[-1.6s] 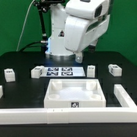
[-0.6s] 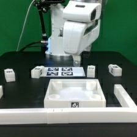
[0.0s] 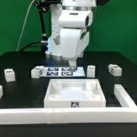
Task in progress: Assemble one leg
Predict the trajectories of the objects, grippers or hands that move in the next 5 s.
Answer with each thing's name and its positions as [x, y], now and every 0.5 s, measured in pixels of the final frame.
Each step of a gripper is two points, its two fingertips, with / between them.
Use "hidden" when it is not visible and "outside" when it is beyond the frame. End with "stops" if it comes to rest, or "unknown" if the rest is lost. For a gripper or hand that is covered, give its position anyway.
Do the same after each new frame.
white square tabletop: [75, 94] [75, 94] [75, 94] [75, 94] [75, 94] [74, 93] [72, 92] [76, 94] [80, 96] [84, 98] [88, 99]
gripper: [74, 70]/[78, 64] [79, 75]/[78, 71] [79, 78]/[78, 73] [80, 83]/[80, 77] [80, 87]/[80, 81] [80, 84]/[80, 83] [80, 84]/[80, 83] [80, 84]/[80, 84] [84, 86]/[84, 86] [89, 88]/[89, 87] [92, 89]/[92, 88]

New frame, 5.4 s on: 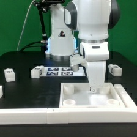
gripper: [93, 91]/[91, 86] [93, 93]/[90, 84] [94, 87]/[92, 78] [94, 76]/[92, 70] [89, 75]/[99, 70] [92, 74]/[107, 71] [94, 74]/[108, 71] [101, 71]/[115, 68] [102, 69]/[116, 66] [105, 67]/[119, 65] [107, 68]/[121, 66]

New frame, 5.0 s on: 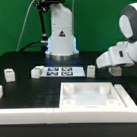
white table leg with tags: [115, 70] [115, 70] [115, 70] [115, 70] [114, 59] [115, 56] [109, 56] [108, 57] [106, 59] [105, 62] [106, 66]
gripper: [107, 68]/[121, 66] [105, 70]/[119, 68] [108, 70]/[116, 69] [109, 70]/[115, 69] [109, 62]/[115, 61] [110, 57]/[116, 55] [103, 57]/[110, 56] [104, 58]/[111, 57] [100, 61]/[108, 59] [98, 64]/[106, 63] [105, 68]/[113, 66]

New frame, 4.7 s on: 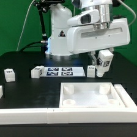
white table leg with tags: [104, 63] [108, 68] [112, 73] [111, 78] [110, 82] [111, 81] [113, 82] [115, 85] [115, 87] [115, 89] [115, 89]
gripper: [98, 65]/[106, 63] [107, 73]/[116, 71] [107, 78]/[117, 76] [99, 84]/[107, 82] [103, 86]/[112, 84] [103, 84]/[112, 83] [105, 86]/[114, 84] [109, 88]/[118, 86] [109, 93]/[117, 91] [103, 95]/[122, 90] [102, 94]/[122, 89]

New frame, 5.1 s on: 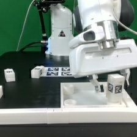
white square tabletop: [90, 99] [90, 99] [90, 99] [90, 99] [90, 99] [90, 99] [90, 99] [93, 97] stops
gripper: [102, 91]/[123, 87] [103, 84]/[123, 80] [107, 83]/[128, 77] [105, 84]/[126, 77] [102, 85]/[123, 80] [105, 84]/[118, 81] [107, 84]/[117, 82] [112, 81]/[123, 82] [114, 80]/[124, 83] [110, 79]/[128, 84] [106, 81]/[132, 82]

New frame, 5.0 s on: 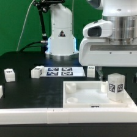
white table leg with tags: [116, 88] [115, 88] [113, 89] [112, 89] [114, 90] [115, 90] [116, 90] stops
gripper: [106, 81]/[132, 82] [106, 84]/[129, 80] [103, 85]/[117, 82] [106, 85]/[115, 83] [108, 85]/[120, 84] [112, 83]/[122, 86] [113, 84]/[121, 86] [106, 83]/[129, 86] [106, 85]/[132, 84] [106, 86]/[128, 82] [111, 85]/[122, 83]

